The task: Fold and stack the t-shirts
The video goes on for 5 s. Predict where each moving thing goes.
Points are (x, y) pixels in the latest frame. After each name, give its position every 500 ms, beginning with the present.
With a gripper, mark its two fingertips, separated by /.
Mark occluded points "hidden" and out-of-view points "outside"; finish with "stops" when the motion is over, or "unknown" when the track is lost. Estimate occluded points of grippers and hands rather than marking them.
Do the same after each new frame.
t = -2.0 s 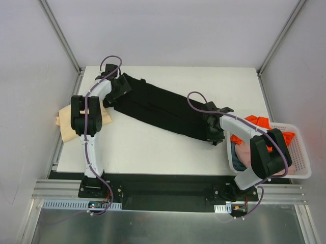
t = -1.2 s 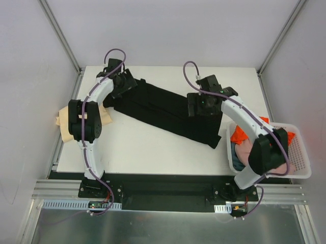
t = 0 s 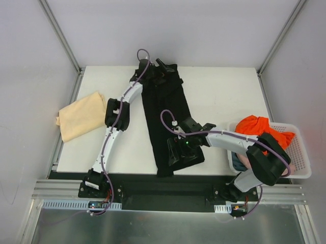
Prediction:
robot's left gripper: (167, 80)/(174, 71) (181, 80)/(189, 73) (143, 84)/(157, 80) (130, 141)/(144, 136) (130, 143)/(145, 138) (130, 143)/(145, 139) (131, 144)/(146, 140) (134, 145)/(148, 141) (138, 160)/(153, 156) (149, 163)/(158, 160) (153, 167)/(159, 165)
robot's right gripper: (170, 164)/(183, 162) (179, 137)/(194, 136) (172, 136)/(186, 136) (160, 123)/(171, 123) (162, 119)/(170, 119) (166, 119)/(167, 119) (166, 109)/(168, 109) (167, 117)/(181, 117) (183, 132)/(198, 133) (194, 147)/(209, 148) (195, 152)/(211, 153)

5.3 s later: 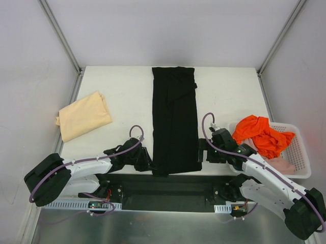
black t-shirt: (176, 122) (176, 123) (175, 127) (176, 121) (176, 110) (176, 106) stops
robot's left gripper: (154, 168)/(156, 167) (155, 169)/(156, 169) (152, 175)/(152, 175) (159, 153)/(160, 153) (159, 121)/(159, 121) (160, 107)/(160, 107) (154, 109)/(165, 105) (144, 116)/(158, 111) (135, 135)/(148, 130) (138, 134)/(151, 128) (144, 132)/(156, 126)
robot's right gripper: (194, 159)/(210, 160) (196, 165)/(202, 166) (195, 176)/(195, 176) (194, 155)/(194, 155) (197, 124)/(197, 124) (195, 109)/(195, 109) (194, 106)/(198, 107) (175, 113)/(189, 114) (156, 102)/(169, 102) (179, 105)/(195, 103) (192, 126)/(207, 128)

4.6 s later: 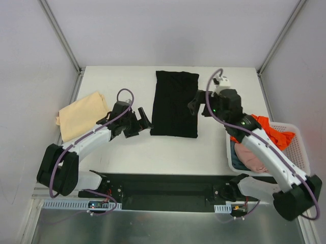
black t-shirt: (175, 105) (175, 105) (175, 105) (174, 107) (172, 117) (171, 123) (170, 128) (171, 127) (172, 125) stops
robot's left gripper: (139, 133)/(153, 126) (146, 132)/(156, 127) (154, 132)/(155, 131) (154, 132)/(154, 132) (153, 141)/(153, 141) (146, 145)/(146, 145) (144, 126)/(144, 126) (146, 108)/(146, 108) (156, 101)/(156, 101) (151, 105)/(165, 100) (157, 119)/(171, 115)
robot's right gripper: (188, 105)/(205, 105) (192, 126)/(207, 129) (191, 132)/(205, 134) (193, 136)/(198, 137) (194, 147)/(194, 147) (197, 153)/(197, 153) (198, 132)/(198, 132) (199, 115)/(199, 115) (200, 114)/(200, 114) (195, 111)/(207, 117) (185, 115)/(198, 119)

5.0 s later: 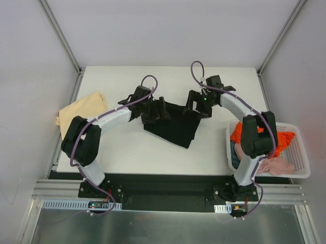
black t-shirt: (173, 124) (171, 128) (170, 135) (170, 135) (170, 134) (151, 128) (120, 108) (101, 101) (97, 96) (92, 102) (88, 108)
robot's left gripper: (156, 121)/(170, 117) (155, 138)/(169, 134) (144, 140)/(160, 136) (140, 137)/(156, 133) (153, 132)/(154, 131) (131, 123)/(132, 123) (102, 101)/(103, 101) (89, 90)/(90, 91) (85, 84)/(86, 84) (72, 97)/(72, 97) (67, 107)/(73, 107)
robot's right gripper: (183, 113)/(196, 117) (179, 110)/(192, 115) (184, 121)/(198, 121) (194, 134)/(208, 133) (198, 138)/(213, 136) (201, 138)/(217, 136) (204, 137)/(220, 136) stops

